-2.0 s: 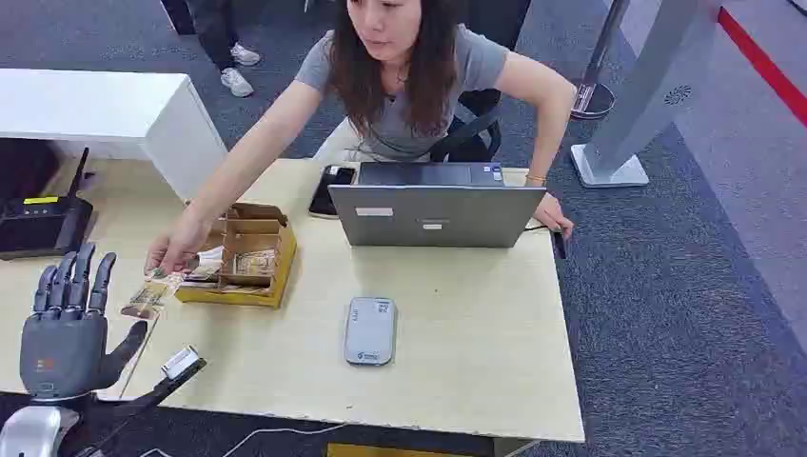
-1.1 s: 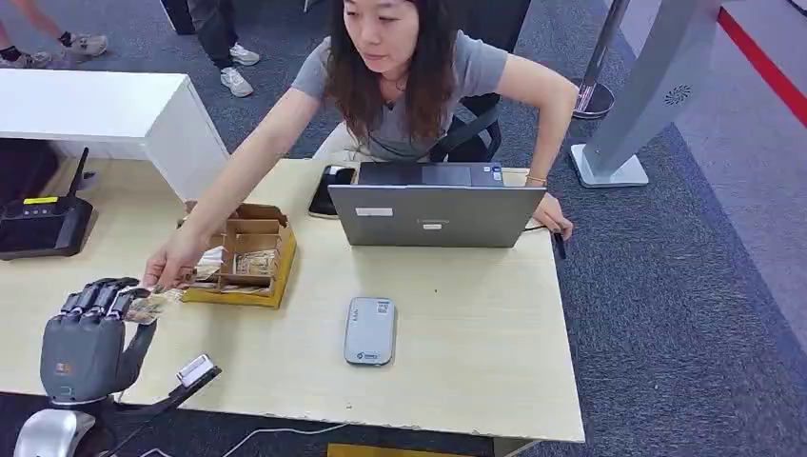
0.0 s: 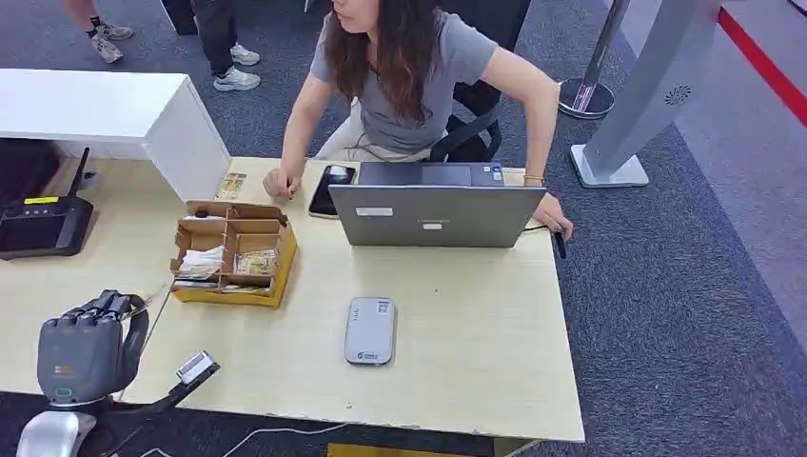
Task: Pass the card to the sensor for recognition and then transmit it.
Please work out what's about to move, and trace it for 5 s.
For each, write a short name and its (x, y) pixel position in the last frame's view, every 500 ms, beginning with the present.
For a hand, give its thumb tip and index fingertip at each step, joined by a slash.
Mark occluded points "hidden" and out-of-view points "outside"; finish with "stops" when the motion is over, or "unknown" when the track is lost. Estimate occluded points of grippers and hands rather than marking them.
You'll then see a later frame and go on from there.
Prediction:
brown patterned card: (136, 304) (151, 269) (191, 250) (246, 250) (273, 253) (294, 265) (320, 283) (338, 299) (347, 312) (352, 324) (358, 336)
robot hand: (141, 309)/(141, 299) (151, 276)/(149, 266) (188, 258)/(187, 248) (238, 259)/(239, 249) (267, 263)/(269, 252) (288, 275)/(291, 264) (314, 291)/(318, 281) (332, 307)/(338, 296) (339, 319)/(345, 309) (345, 331)/(352, 321) (351, 342)/(358, 332)

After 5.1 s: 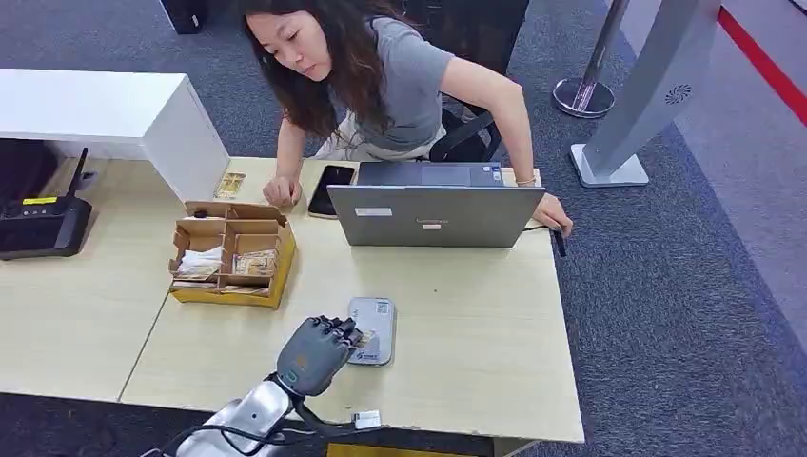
brown patterned card: (359, 338) (365, 345) (334, 303) (278, 234) (257, 220) (233, 182) (234, 156) (265, 186) (267, 188) (258, 188) (252, 188)
robot hand: (352, 345)/(359, 335) (357, 350)/(364, 340) (328, 311)/(334, 300) (274, 249)/(279, 235) (248, 237)/(256, 223) (229, 226)/(240, 202) (223, 222)/(237, 182) (229, 251)/(244, 201) (234, 284)/(242, 217) (229, 291)/(234, 215) (226, 299)/(236, 223)
human hand on the left: (285, 201)/(275, 202) (284, 200)/(274, 202) (274, 195)/(259, 199) (254, 192)/(233, 196) (244, 197)/(224, 201) (226, 172)/(208, 173) (231, 145)/(214, 145) (267, 167)/(254, 167) (272, 181)/(261, 181) (264, 189)/(250, 192) (260, 188)/(244, 191)

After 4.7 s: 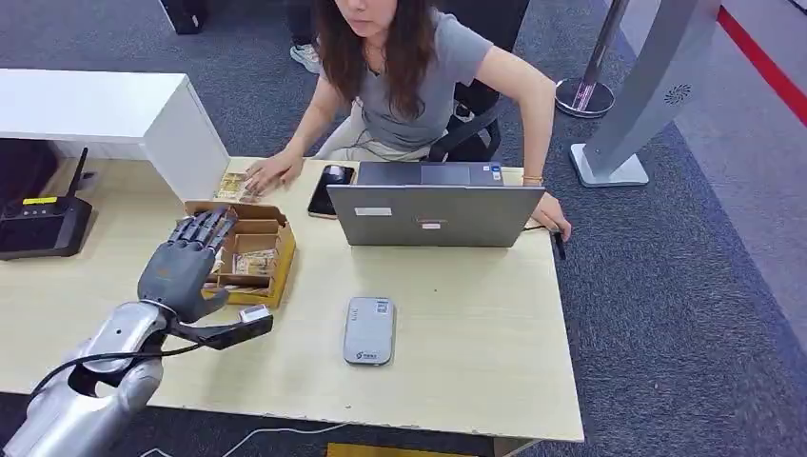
robot hand: (227, 293)/(233, 216) (226, 303)/(238, 228) (225, 312)/(243, 240) (224, 322)/(248, 252) (212, 323)/(238, 255) (245, 323)/(271, 260) (251, 336)/(275, 273) (248, 337)/(272, 274) (238, 331)/(258, 268) (228, 325)/(244, 262) (220, 320)/(232, 257)
human hand on the left: (260, 188)/(243, 192) (261, 188)/(244, 191) (261, 187)/(245, 190) (262, 187)/(246, 189) (255, 183)/(232, 184) (255, 198)/(236, 196) (267, 189)/(256, 194) (285, 202)/(275, 203) (285, 206)/(274, 205) (286, 209)/(272, 207) (286, 212)/(271, 208)

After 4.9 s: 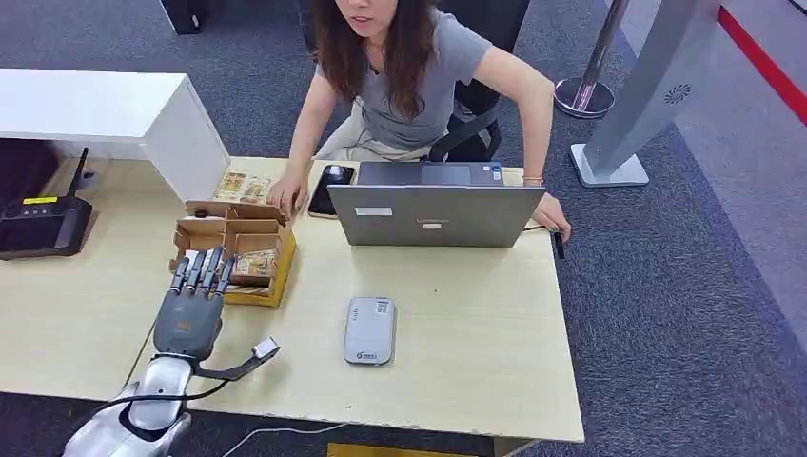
yellow patterned card: (245, 289) (245, 289) (245, 289) (245, 289) (246, 288) (247, 281) (248, 253) (248, 225) (216, 171) (193, 150) (217, 153)
robot hand: (219, 321)/(232, 258) (222, 315)/(234, 255) (226, 307)/(238, 245) (235, 303)/(246, 243) (239, 298)/(248, 256) (238, 287)/(243, 267) (238, 262)/(242, 246) (237, 237)/(241, 225) (199, 188)/(202, 174) (170, 170)/(173, 149) (166, 181)/(171, 126)
human hand on the left: (286, 212)/(271, 208) (287, 213)/(271, 208) (285, 215)/(268, 209) (286, 217)/(268, 210) (288, 217)/(270, 211) (288, 217)/(271, 211) (288, 219)/(271, 212) (289, 220)/(271, 212) (262, 185)/(245, 181) (196, 147)/(178, 142) (221, 142)/(205, 141)

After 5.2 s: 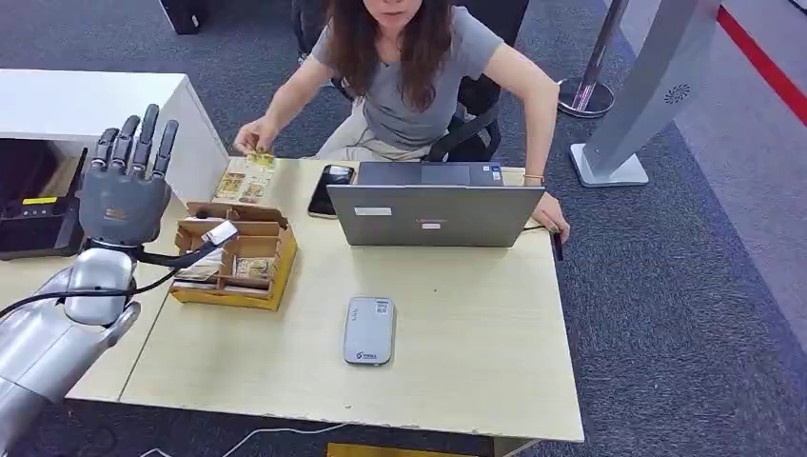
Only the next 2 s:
yellow patterned card: (260, 163) (295, 197) (295, 197) (304, 178) (307, 150)
robot hand: (166, 188)/(173, 121) (200, 193)/(209, 129) (210, 204)/(205, 142) (221, 243)/(197, 188) (213, 267)/(156, 205)
human hand on the left: (261, 150)/(245, 151) (295, 183)/(281, 184) (279, 182)/(262, 185) (302, 170)/(289, 170) (310, 140)/(299, 144)

